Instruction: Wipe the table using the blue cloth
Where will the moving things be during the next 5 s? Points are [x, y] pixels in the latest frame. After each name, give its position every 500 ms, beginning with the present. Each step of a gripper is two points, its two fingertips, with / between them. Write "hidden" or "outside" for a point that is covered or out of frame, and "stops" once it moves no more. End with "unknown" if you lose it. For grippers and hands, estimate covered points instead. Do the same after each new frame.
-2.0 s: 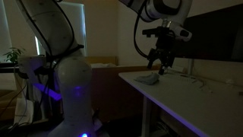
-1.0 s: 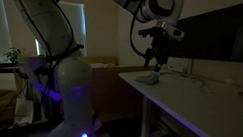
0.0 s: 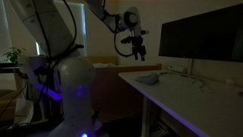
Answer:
blue cloth: [148, 79] [148, 79] [148, 79] [148, 79] [146, 79] [143, 79] [138, 77] [133, 75] [135, 74] [136, 74] [143, 75]
gripper: [143, 61]/[137, 60] [147, 68]/[141, 67] [151, 71]/[146, 70] [155, 75]/[150, 75] [150, 82]/[146, 81] [146, 83]/[144, 82] [138, 80]/[138, 79] [134, 77]/[134, 77] [130, 74]/[130, 74] [136, 74]/[136, 74] [144, 78]/[144, 78]

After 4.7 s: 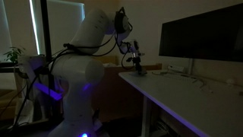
blue cloth: [138, 73] [145, 76] [156, 80] [182, 86] [205, 94] [207, 108] [189, 103] [169, 92] [157, 83] [153, 69] [156, 64]
gripper: [140, 75]/[139, 75] [146, 80]/[146, 80] [155, 86]/[155, 86] [179, 89]/[179, 89] [209, 104]/[208, 104] [211, 119]/[211, 119] [192, 113]/[191, 113] [172, 99]/[172, 99] [157, 90]/[157, 90] [155, 72]/[155, 72] [159, 70]/[158, 69]

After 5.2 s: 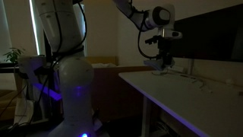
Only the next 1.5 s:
blue cloth: [159, 64] [166, 66] [171, 75] [174, 87]
gripper: [163, 70]/[162, 70] [170, 71]/[170, 71] [180, 73]/[176, 72] [186, 72]/[178, 70]

